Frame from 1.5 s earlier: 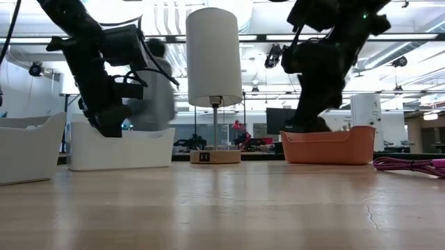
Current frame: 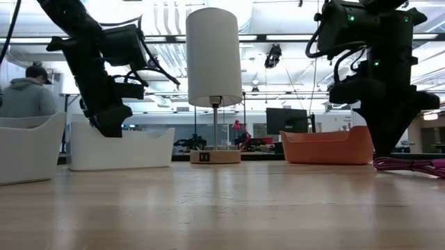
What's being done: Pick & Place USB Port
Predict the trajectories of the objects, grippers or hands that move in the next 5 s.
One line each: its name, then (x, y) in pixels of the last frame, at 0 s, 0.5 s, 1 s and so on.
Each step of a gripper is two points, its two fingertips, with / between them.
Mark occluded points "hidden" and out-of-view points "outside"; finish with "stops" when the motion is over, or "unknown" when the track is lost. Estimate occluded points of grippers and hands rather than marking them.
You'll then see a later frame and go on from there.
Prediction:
pink coiled USB cable: (414, 166) (417, 166) (416, 165) (362, 147) (290, 113) (260, 91) (241, 89) (231, 91) stops
robot's left gripper: (118, 142)/(121, 144) (118, 142)/(121, 144) (118, 142)/(121, 144) (124, 141)/(126, 143) (171, 106)/(173, 105) (207, 61)/(207, 55) (227, 75)/(229, 69) (229, 82)/(231, 76) (227, 82)/(229, 79) (227, 84)/(227, 84) (225, 88)/(225, 88)
robot's right gripper: (382, 153)/(385, 153) (390, 162)/(399, 161) (393, 171)/(399, 170) (333, 151)/(333, 151) (251, 81)/(251, 81) (242, 63)/(243, 63) (227, 66)/(227, 66) (215, 60)/(215, 60) (214, 56)/(215, 57) (214, 55)/(214, 55) (215, 60)/(216, 61)

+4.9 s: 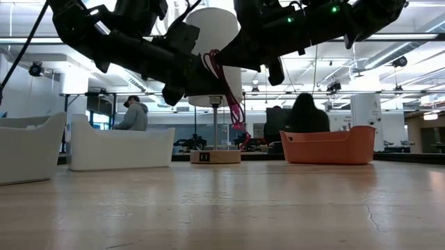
pink coiled USB cable: (227, 90) (230, 92) (231, 93) (229, 94) (221, 102) (196, 101) (164, 97) (153, 117) (143, 137) hidden hidden
robot's left gripper: (225, 88)/(225, 88) (218, 105)/(219, 104) (227, 85)/(232, 78) (227, 82)/(231, 79) (225, 91)/(226, 91) (207, 94)/(207, 94) (162, 68)/(162, 68) (135, 109)/(135, 109) (128, 138)/(129, 139) (131, 145)/(133, 148) (144, 101)/(147, 102)
robot's right gripper: (215, 60)/(216, 60) (221, 61)/(222, 61) (223, 62)/(223, 62) (222, 61)/(222, 62) (217, 69)/(219, 72) (215, 70)/(222, 78) (215, 70)/(224, 79) (214, 71)/(223, 79) (214, 71)/(223, 79) (214, 71)/(223, 79) (222, 62)/(229, 69)

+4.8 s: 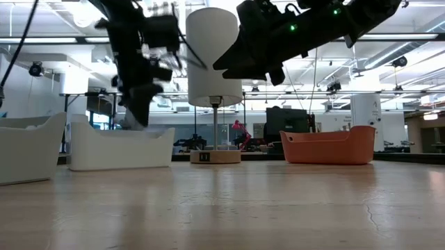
robot's left gripper: (141, 122)/(143, 125) (144, 70)/(146, 69) (127, 53)/(126, 50) (116, 37)/(112, 32) (100, 27)/(96, 21) (100, 35)/(95, 31) (102, 32)/(97, 28) (105, 41)/(101, 37) (106, 45)/(101, 41) (107, 57)/(102, 54) (107, 61)/(102, 57)
robot's right gripper: (214, 68)/(223, 76) (252, 43)/(256, 51) (296, 26)/(295, 34) (332, 9)/(325, 18) (351, 9)/(343, 18) (358, 15)/(349, 23) (364, 20)/(355, 29) (364, 32)/(355, 40) (363, 43)/(355, 50) (363, 50)/(355, 55) (364, 49)/(355, 56)

